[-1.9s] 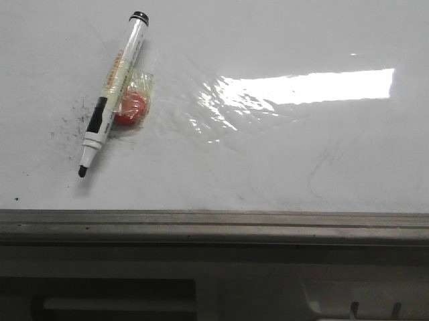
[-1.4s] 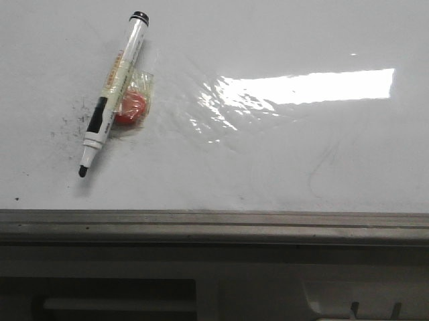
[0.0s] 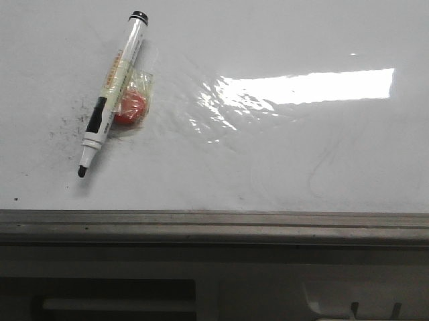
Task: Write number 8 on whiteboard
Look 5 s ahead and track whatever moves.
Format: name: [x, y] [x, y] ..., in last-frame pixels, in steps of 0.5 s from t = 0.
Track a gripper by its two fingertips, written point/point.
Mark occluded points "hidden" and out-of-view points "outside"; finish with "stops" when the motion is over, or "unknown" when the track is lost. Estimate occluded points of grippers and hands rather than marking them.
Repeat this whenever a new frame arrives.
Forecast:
white marker with taped red magnet: [114, 94] [114, 94] [114, 94] [120, 93] [126, 91] [132, 90] [160, 73] [179, 59] [181, 51] [178, 54] [236, 31]
left gripper: outside outside outside outside outside [118, 174]/[101, 160] [130, 190]/[111, 158] [139, 196]/[119, 154] [144, 182]/[122, 144] [142, 181]/[121, 144] outside
right gripper: outside outside outside outside outside outside outside [329, 0]/[313, 17] [256, 0]/[249, 17] [164, 7]/[181, 7] outside

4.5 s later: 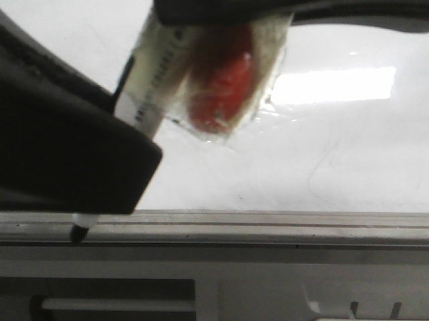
white marker with taped red magnet: [178, 54] [236, 31] [294, 9] [323, 1] [280, 3] [221, 3] [193, 1] hidden hidden [339, 0] [341, 2]

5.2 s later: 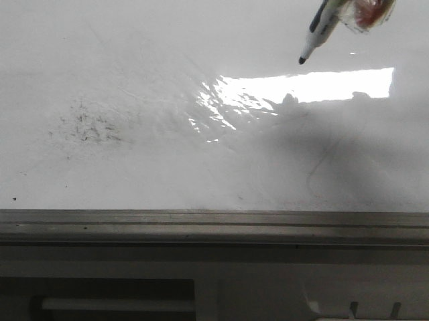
white marker with taped red magnet: [343, 3] [345, 3] [327, 10] [324, 18] [328, 37] [412, 51] [407, 91] [386, 83] [370, 49] [358, 32] [347, 20]
right gripper: outside outside [322, 0]/[334, 0] [322, 3]/[334, 1] [327, 20]/[339, 15] [417, 30]/[426, 27] [405, 75]/[415, 56] [368, 72]/[384, 54] [354, 32]/[370, 20] [346, 15]/[362, 7] outside

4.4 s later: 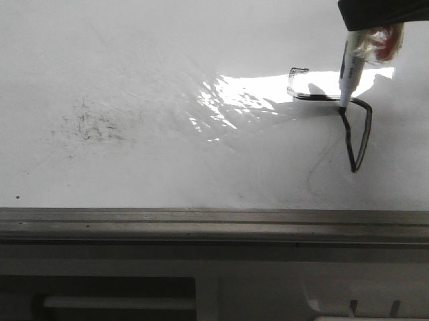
white marker with taped red magnet: [361, 35] [350, 23] [339, 11] [330, 1] hidden hidden [385, 13] [325, 37] [260, 12] [218, 3] [221, 7]
left gripper: outside outside outside outside outside outside [245, 23]/[201, 13] [241, 3]/[201, 0] [222, 154]/[182, 78] [211, 124]/[181, 67] [218, 20]/[184, 20]

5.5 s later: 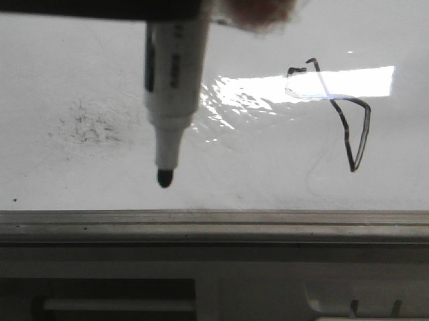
white marker with taped red magnet: [186, 10] [161, 12] [153, 13] [166, 33] [190, 73] [207, 126] [176, 82] [177, 43] [162, 27] [166, 43] [171, 72]
left gripper: [191, 3]/[158, 3] [215, 49]/[155, 56] [219, 65]/[152, 73] [225, 122]/[159, 122] [239, 225]/[170, 191] [235, 286]/[178, 242] [190, 126]/[171, 124] [184, 31]/[193, 90] [176, 8]/[174, 64] [214, 16]/[182, 78] [225, 44]/[186, 103]

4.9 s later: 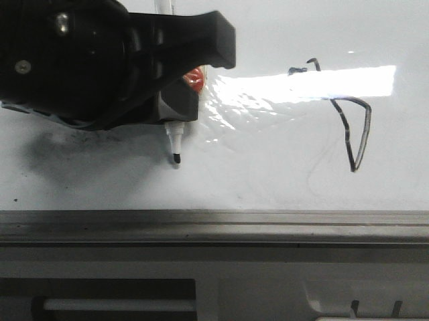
white marker with taped red magnet: [170, 72] [172, 72] [182, 81] stops
left gripper: [225, 43]/[186, 103] [228, 45]/[187, 104] [235, 33]/[213, 88] outside outside outside outside outside outside outside outside

